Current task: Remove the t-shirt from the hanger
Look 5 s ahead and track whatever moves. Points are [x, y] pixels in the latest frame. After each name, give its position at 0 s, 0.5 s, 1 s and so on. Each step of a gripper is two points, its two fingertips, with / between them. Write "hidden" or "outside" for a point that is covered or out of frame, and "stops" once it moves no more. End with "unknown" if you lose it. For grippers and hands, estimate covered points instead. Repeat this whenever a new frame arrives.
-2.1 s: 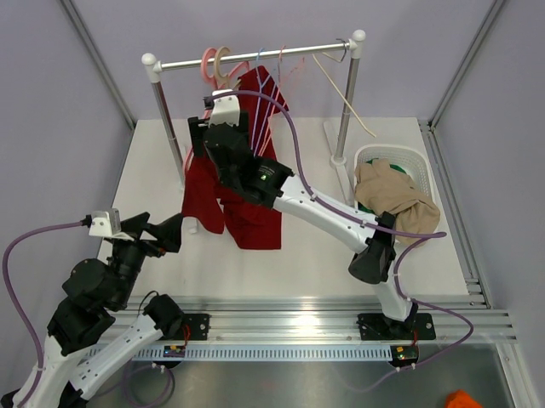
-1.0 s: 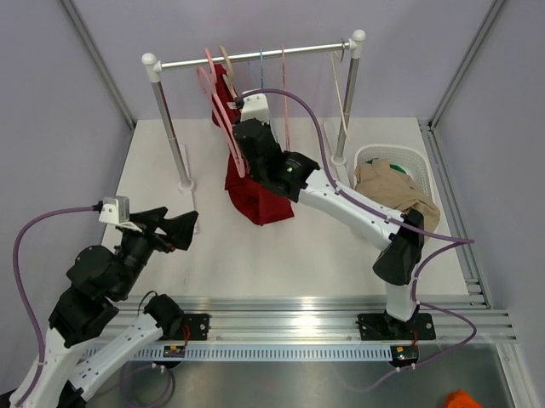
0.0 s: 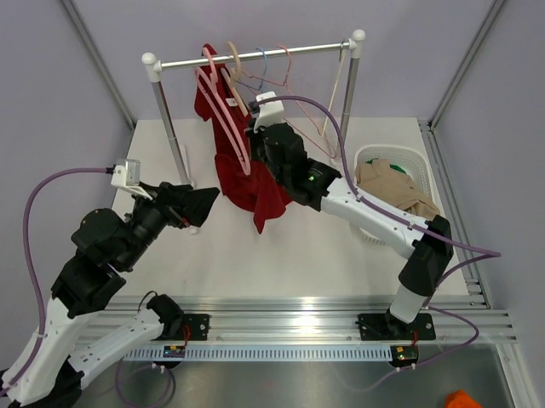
red t-shirt: [242, 149] [237, 167] [257, 183] [267, 191] [270, 193] [267, 186] [265, 181] [262, 177] [254, 184] [260, 180] [270, 192]
thick beige hanger: [241, 104] [239, 131] [263, 145] [277, 152] [282, 152] [276, 147] [267, 145] [261, 145] [250, 151] [252, 168] [247, 200]
robot's left gripper: [192, 185]/[217, 188] [221, 168]/[243, 164] [258, 162]/[276, 157] [281, 164]/[296, 159] [296, 164]/[304, 161] [289, 170]/[293, 170] [282, 165]/[285, 164] [275, 162]/[278, 161] [260, 145]/[262, 144] [271, 164]/[271, 164] [259, 212]/[259, 213]
robot's right gripper: [249, 132]/[252, 131] [254, 169]/[256, 168] [283, 186]/[286, 185] [299, 197]/[301, 196] [296, 203]/[299, 202] [275, 216]/[303, 205] [268, 256]/[291, 240] [276, 261]/[276, 261] [290, 292]/[290, 292] [293, 275]/[293, 275] [276, 259]/[300, 237]

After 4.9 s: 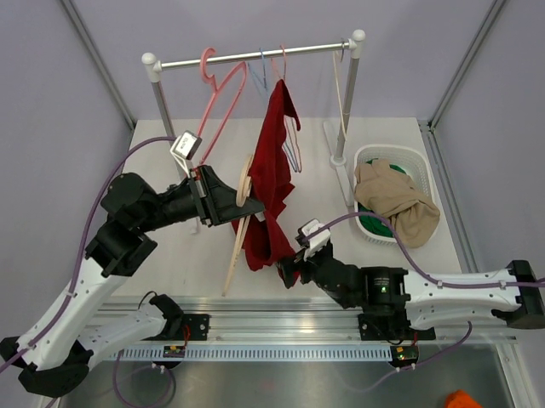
red t-shirt: [269, 187] [276, 214] [269, 219] [272, 218] [287, 209] [345, 178] [377, 154] [405, 130] [404, 167] [393, 192] [393, 197]
thick beige hanger: [247, 196] [245, 217] [244, 218] [246, 219] [245, 229] [235, 254] [224, 240] [213, 221] [214, 214] [218, 205] [224, 198]
robot's left gripper: [263, 203]/[263, 203] [258, 232]/[258, 234] [255, 236]/[255, 238] [257, 235]/[257, 237] [253, 246]/[253, 248] [228, 289]/[227, 294] [219, 281]/[219, 286] [219, 254]/[221, 259] [225, 243]/[227, 247] [232, 230]/[234, 233] [241, 216]/[243, 218]
robot's right gripper: [276, 259]/[301, 240] [272, 236]/[292, 208] [278, 255]/[288, 221] [260, 216]/[269, 204] [302, 179]/[302, 179] [374, 122]/[374, 122] [489, 19]/[489, 19] [463, 16]/[463, 16] [433, 142]/[433, 142] [393, 203]/[393, 203] [385, 184]/[406, 202]

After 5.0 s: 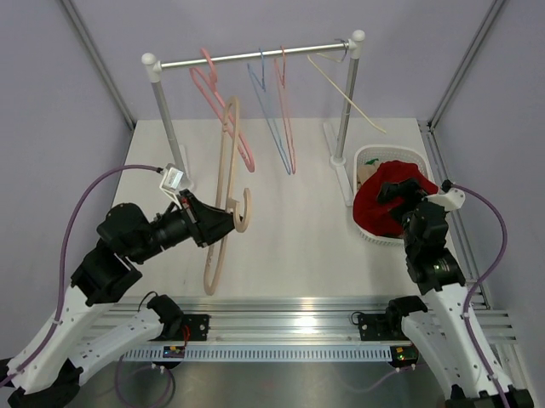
thick beige hanger: [225, 197] [235, 167] [235, 152] [245, 138] [270, 122] [276, 118] [268, 126] [258, 119] [241, 96] [239, 102] [248, 106]
robot's left gripper: [241, 215]/[243, 216] [244, 177]/[246, 177] [260, 160]/[261, 159] [238, 161]/[239, 160] [189, 190]/[202, 197] [176, 223]/[201, 230] [175, 225]/[203, 231] [178, 228]/[205, 234] [180, 233]/[207, 238] [181, 233]/[208, 239] [176, 228]/[203, 234]
robot's right gripper: [385, 184]/[407, 201] [353, 195]/[369, 193] [260, 226]/[282, 201] [259, 214]/[259, 213] [291, 192]/[293, 191] [303, 194]/[305, 193] [296, 207]/[297, 206] [284, 173]/[285, 173] [255, 140]/[256, 140] [253, 144]/[254, 144] [253, 162]/[285, 154]

